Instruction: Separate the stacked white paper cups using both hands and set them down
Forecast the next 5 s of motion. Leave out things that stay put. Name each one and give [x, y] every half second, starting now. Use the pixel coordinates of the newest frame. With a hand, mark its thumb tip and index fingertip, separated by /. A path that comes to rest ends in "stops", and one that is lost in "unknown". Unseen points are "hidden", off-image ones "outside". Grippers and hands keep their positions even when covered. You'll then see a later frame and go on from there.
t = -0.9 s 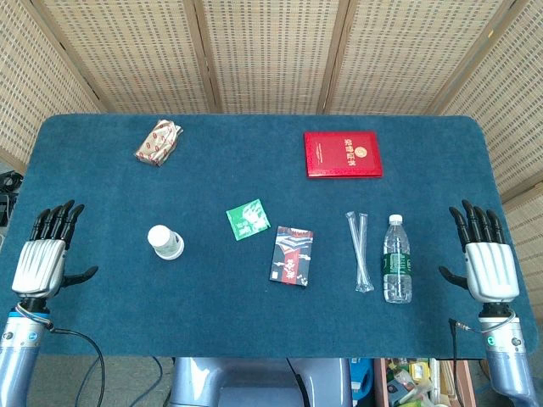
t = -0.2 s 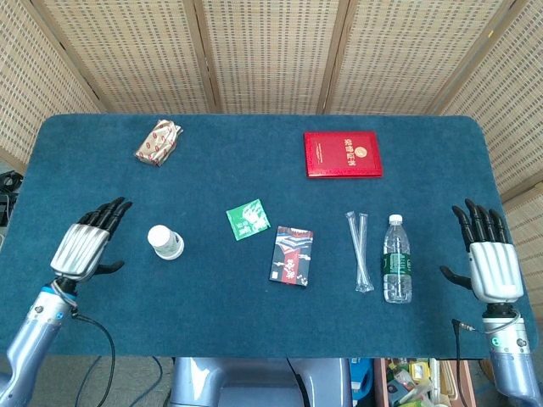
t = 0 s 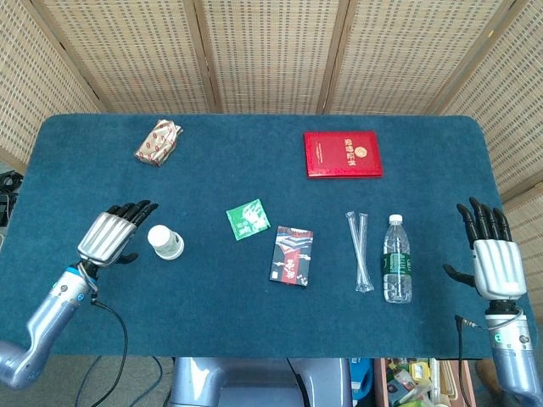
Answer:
stack of white paper cups: [165, 242] [165, 242] [167, 243] [179, 229] [224, 214] [277, 213] [296, 221] [297, 228] stops
single white paper cup: [167, 243] [167, 243] [168, 244] [181, 230] [227, 215] [280, 214] [300, 222] [301, 228] [301, 230] stops
left robot hand: [137, 255]/[158, 205] [150, 254]/[170, 218] [158, 253]/[171, 225] [171, 240]/[175, 211] [215, 226]/[215, 197] [268, 224]/[267, 196] [287, 230]/[286, 202] [289, 237]/[289, 208] stops
right robot hand: [444, 265]/[457, 204] [446, 264]/[461, 203] [446, 264]/[462, 203] [440, 260]/[454, 200] [418, 253]/[419, 205] [379, 247]/[365, 216] [338, 245]/[322, 223] [319, 241]/[305, 225] [317, 239]/[303, 226] [316, 239]/[305, 228] [318, 243]/[307, 231]

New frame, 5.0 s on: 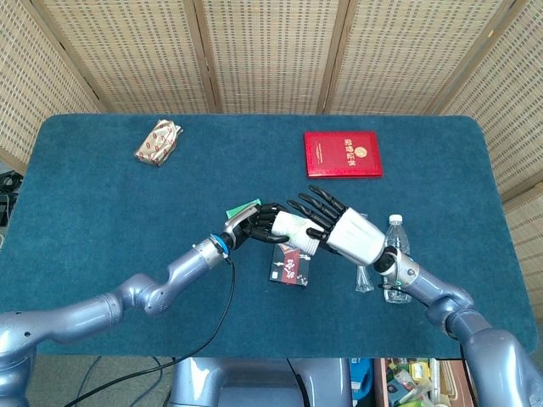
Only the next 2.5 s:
stack of white paper cups: [296, 231] [294, 229] [276, 216] [237, 194] [191, 193] [184, 199]
single white paper cup: [300, 233] [302, 232] [317, 239] [341, 241] [356, 238] [359, 244]
left robot hand: [288, 239]/[288, 212] [287, 237]/[286, 210] [270, 225]/[268, 198] [231, 204]/[227, 177] [185, 204]/[185, 176] [165, 214]/[164, 165]
right robot hand: [318, 243]/[307, 231] [319, 244]/[308, 232] [332, 246]/[322, 234] [352, 245]/[344, 232] [358, 243]/[349, 229] [353, 236]/[330, 217]

